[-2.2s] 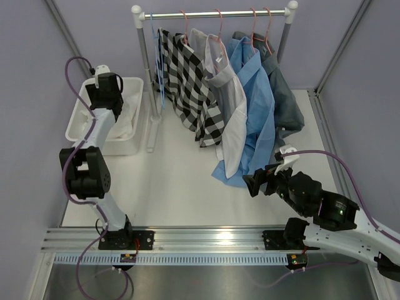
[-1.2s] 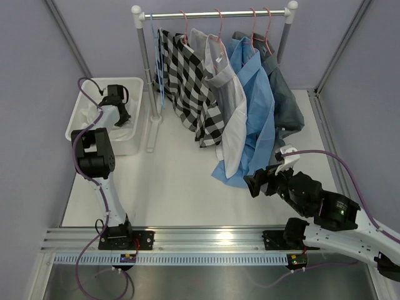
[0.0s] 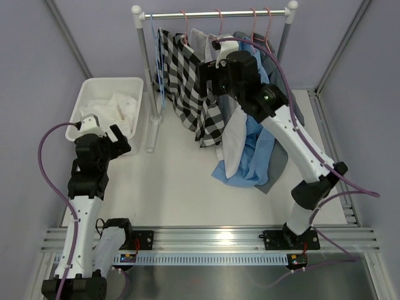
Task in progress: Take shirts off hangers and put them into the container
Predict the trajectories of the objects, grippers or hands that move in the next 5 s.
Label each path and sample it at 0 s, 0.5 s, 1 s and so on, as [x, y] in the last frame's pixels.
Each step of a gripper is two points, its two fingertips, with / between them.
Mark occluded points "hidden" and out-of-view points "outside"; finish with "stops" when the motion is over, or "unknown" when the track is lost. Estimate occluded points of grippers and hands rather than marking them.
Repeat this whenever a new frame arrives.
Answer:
black and white checkered shirt: [189, 89] [189, 90] [188, 90] [190, 79] [200, 97] [202, 120] [202, 141] [202, 148] [202, 155] [199, 157] [196, 159]
pink wire hanger: [186, 56] [185, 56] [184, 56] [190, 46] [204, 71] [205, 101] [199, 125] [198, 131] [196, 138] [194, 142] [190, 144]
robot's left gripper: [102, 146]/[125, 137] [106, 144]/[129, 137] [105, 144]/[128, 137] [105, 144]/[128, 137] [105, 144]/[128, 137] [109, 142]/[132, 136] [144, 120]/[165, 123] [184, 116]/[205, 123] [192, 117]/[196, 118] [184, 125]/[184, 125] [179, 127]/[180, 127]
robot's right gripper: [197, 84]/[220, 76] [194, 88]/[203, 83] [196, 76]/[196, 76] [204, 69]/[205, 69] [225, 104]/[226, 103] [229, 131]/[230, 131] [221, 146]/[222, 146] [215, 155]/[216, 154] [216, 157]/[217, 157] [210, 167]/[218, 156] [199, 165]/[205, 150]

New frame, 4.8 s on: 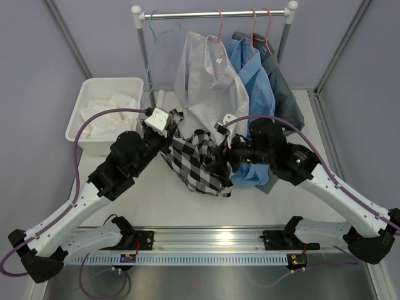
black and white checkered shirt: [196, 159] [196, 161] [196, 161] [196, 161] [196, 161] [193, 160] [188, 161] [183, 164] [182, 165] [181, 167] [180, 169]
pink wire hanger: [191, 144] [188, 144] [188, 144] [189, 144] [189, 144] [189, 144] [186, 142] [181, 138] [181, 140] [180, 141] [180, 143]
robot's left gripper: [176, 124]/[176, 125] [181, 130]/[181, 130] [179, 130]/[179, 130] [178, 130]/[178, 130] [181, 129]/[182, 129] [178, 127]/[178, 127] [161, 113]/[161, 113] [147, 112]/[147, 112] [148, 111]/[149, 111] [163, 117]/[163, 117] [167, 118]/[167, 118]
robot's right gripper: [206, 168]/[213, 154] [191, 165]/[194, 148] [192, 166]/[192, 161] [195, 163]/[195, 161] [196, 166]/[196, 161] [197, 165]/[197, 164] [206, 165]/[206, 164] [215, 174]/[215, 173] [211, 184]/[217, 169] [212, 156]/[223, 139] [206, 153]/[210, 147]

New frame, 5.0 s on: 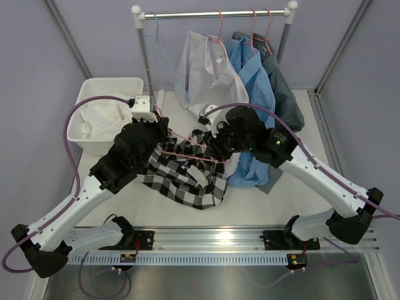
pink wire hanger: [180, 143] [186, 147] [197, 140] [215, 119] [215, 67] [201, 59] [188, 53] [185, 55] [187, 58] stops
robot's left gripper: [167, 118]/[167, 118] [159, 119]/[176, 121] [144, 118]/[170, 120] [125, 121]/[151, 119] [122, 144]/[147, 143] [117, 144]/[143, 143] [117, 144]/[142, 143] [118, 144]/[143, 143] [132, 147]/[156, 147] [156, 163]/[178, 161] [162, 177]/[182, 172]
robot's right gripper: [206, 153]/[210, 147] [209, 153]/[209, 153] [228, 165]/[228, 165] [248, 151]/[248, 151] [229, 93]/[229, 93] [206, 73]/[206, 73] [201, 78]/[201, 78] [193, 86]/[202, 83] [204, 90]/[230, 82] [251, 129]/[277, 123] [260, 139]/[286, 134]

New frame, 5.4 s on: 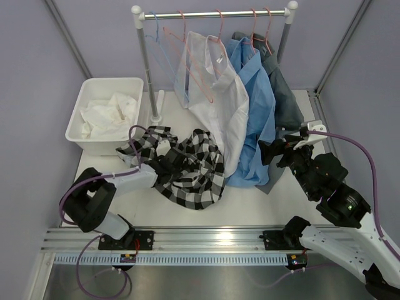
black and white checkered shirt: [179, 166] [171, 160] [103, 111] [81, 101] [92, 117] [96, 126] [97, 127] [97, 127] [97, 127] [96, 123] [95, 118]
robot's left gripper: [175, 174]/[175, 174] [156, 141]/[157, 140] [73, 56]/[74, 56] [101, 85]/[102, 85] [120, 118]/[123, 117] [97, 102]/[118, 92] [81, 149]/[100, 133] [74, 157]/[88, 139] [80, 152]/[89, 139] [82, 139]/[82, 139] [91, 84]/[91, 84]
robot's right gripper: [260, 140]/[285, 135] [259, 141]/[284, 135] [258, 142]/[283, 136] [253, 143]/[277, 137] [248, 145]/[272, 138] [245, 147]/[268, 139] [246, 149]/[269, 140] [245, 151]/[267, 141] [244, 151]/[265, 141] stops

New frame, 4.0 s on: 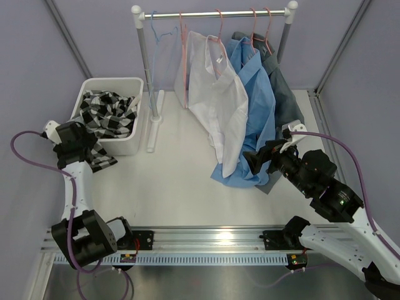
black and white checkered shirt: [97, 127] [96, 122] [95, 118] [96, 120] [96, 120] [96, 120] [96, 120] [96, 120] [96, 120] [97, 119] [102, 114]
robot's left gripper: [80, 151]/[88, 139] [82, 137]/[82, 137] [93, 82]/[93, 82] [117, 107]/[117, 107] [112, 113]/[122, 105] [72, 117]/[91, 102] [68, 138]/[81, 121] [65, 136]/[76, 118] [65, 133]/[75, 116] [65, 131]/[75, 116] [71, 125]/[72, 125]
robot's right gripper: [244, 152]/[265, 142] [243, 152]/[265, 142] [241, 152]/[262, 142] [236, 154]/[258, 144] [236, 154]/[258, 144] [234, 156]/[255, 145] [228, 159]/[247, 147] [226, 160]/[245, 148] [224, 162]/[242, 149] stops

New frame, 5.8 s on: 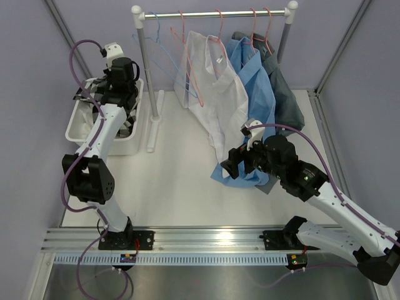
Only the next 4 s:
black and white checkered shirt: [109, 104] [111, 106] [111, 110] [111, 113] stops
robot's left gripper: [117, 77]/[117, 77] [133, 84]/[133, 84] [119, 84]/[119, 84] [116, 110]/[116, 110] [111, 113]/[128, 107] [80, 95]/[107, 85] [74, 145]/[104, 140] [75, 161]/[104, 156] [77, 162]/[106, 156]
robot's right gripper: [222, 163]/[239, 150] [221, 163]/[239, 150] [221, 163]/[239, 150] [221, 163]/[239, 150] [226, 161]/[244, 148] [260, 138]/[286, 130] [306, 139]/[335, 137] [308, 145]/[337, 144] [309, 144]/[337, 143]

